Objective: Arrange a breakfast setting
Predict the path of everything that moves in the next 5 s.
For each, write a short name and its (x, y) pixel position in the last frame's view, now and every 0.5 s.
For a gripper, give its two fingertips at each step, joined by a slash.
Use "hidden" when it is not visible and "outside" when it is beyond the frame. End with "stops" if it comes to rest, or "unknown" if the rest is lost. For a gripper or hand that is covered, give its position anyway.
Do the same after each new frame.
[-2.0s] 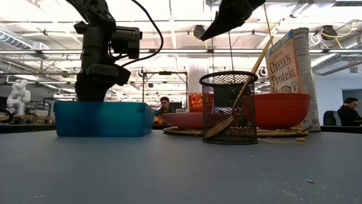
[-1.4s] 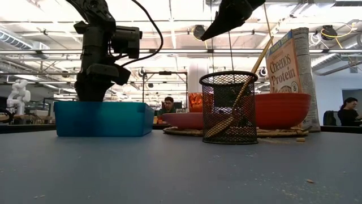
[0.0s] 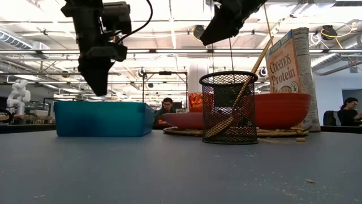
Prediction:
robot's left gripper: (99, 96)/(104, 95) (90, 97)/(95, 96) (85, 96)/(99, 95) (80, 97)/(103, 94) (74, 104)/(99, 104) (81, 115)/(106, 115) (85, 119)/(109, 120) (88, 119)/(111, 119) (90, 119)/(108, 119) (91, 118)/(109, 119) (107, 103)/(122, 102)
robot's right gripper: (201, 40)/(204, 44) (201, 40)/(204, 44) (201, 40)/(204, 44) (198, 36)/(202, 42) (198, 36)/(202, 42) (196, 40)/(201, 46) (192, 41)/(196, 48) (190, 37)/(194, 45) stops

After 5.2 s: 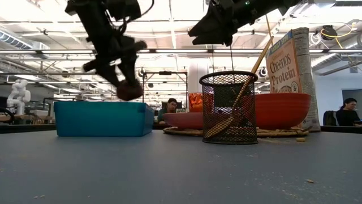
brown round pastry: (130, 90) (161, 61) (168, 51) (172, 43) (178, 31) (179, 29) (179, 29) (189, 33) (202, 38) (214, 44) (220, 64)
robot's left gripper: (123, 90)/(135, 88) (159, 62)/(165, 56) (163, 56)/(164, 50) (168, 47)/(167, 40) (175, 36)/(173, 29) (176, 35)/(174, 27) (176, 35)/(174, 28) (175, 36)/(175, 28) (161, 60)/(161, 51) (151, 72)/(151, 66) (151, 72)/(151, 65)
robot's right gripper: (190, 35)/(193, 43) (190, 35)/(194, 43) (189, 29)/(192, 41) (191, 16)/(190, 39) (184, 8)/(182, 32) (179, 11)/(178, 33) (179, 16)/(178, 30) (179, 15)/(178, 30) (185, 16)/(184, 30) (210, 33)/(214, 41) (215, 57)/(223, 62)

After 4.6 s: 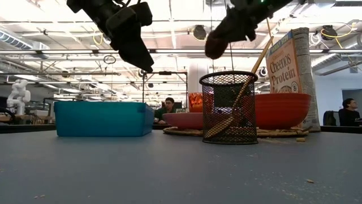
brown round pastry: (217, 45) (221, 69) (225, 85) (227, 96) (228, 104) (229, 110) stops
robot's right gripper: (212, 36)/(218, 43) (216, 62)/(224, 66) (217, 80)/(226, 82) (223, 90)/(233, 91) (224, 97)/(235, 99) (224, 105)/(235, 107) (224, 112)/(235, 113) (222, 111)/(236, 113) (220, 111)/(237, 113) (215, 87)/(229, 95) (214, 57)/(222, 75)

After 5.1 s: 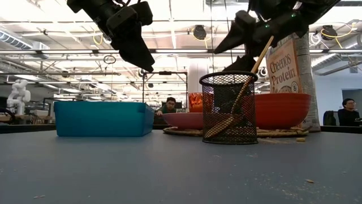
robot's right gripper: (214, 53)/(221, 74) (224, 30)/(223, 64) (239, 32)/(236, 69) (256, 24)/(246, 67) (264, 28)/(245, 64) (266, 33)/(246, 63) (265, 38)/(246, 66) (262, 44)/(248, 66) (258, 53)/(253, 62) (255, 55)/(254, 57) (252, 52)/(251, 53)

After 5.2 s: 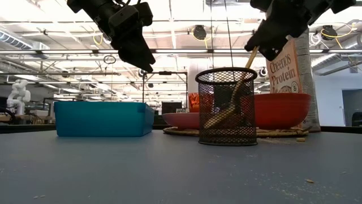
wooden spoon: (236, 88) (227, 49) (219, 35) (187, 9) hidden hidden hidden hidden hidden hidden (201, 2)
black mesh utensil holder: (227, 107) (219, 107) stops
robot's left gripper: (151, 72)/(153, 64) (153, 71)/(154, 63) (153, 70)/(154, 63) (179, 36)/(185, 19) outside outside outside outside outside outside outside
robot's right gripper: (249, 45)/(249, 46) (248, 15)/(247, 16) (243, 10)/(243, 11) outside outside outside outside outside outside outside outside

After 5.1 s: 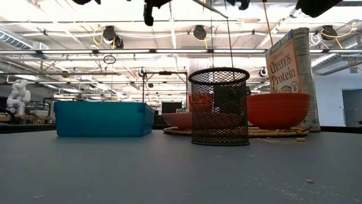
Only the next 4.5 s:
wooden spoon: (201, 2) (187, 30) (188, 28) (188, 28) (187, 28) (187, 28) (189, 28) (191, 28) (216, 30) (240, 32)
robot's left gripper: outside (186, 15)/(187, 13) (187, 10)/(188, 8) (187, 10)/(188, 8) (187, 11)/(188, 9) (187, 11)/(188, 9) (187, 13)/(188, 7) (186, 15)/(188, 6) (185, 18)/(188, 9) (184, 23)/(186, 15)
robot's right gripper: outside outside/(217, 10) (200, 18)/(201, 35) (187, 25)/(188, 43) (184, 32)/(184, 42) (184, 34)/(184, 35) (184, 34)/(184, 35) (186, 33)/(186, 34) (211, 30)/(211, 31) (251, 38)/(252, 39)

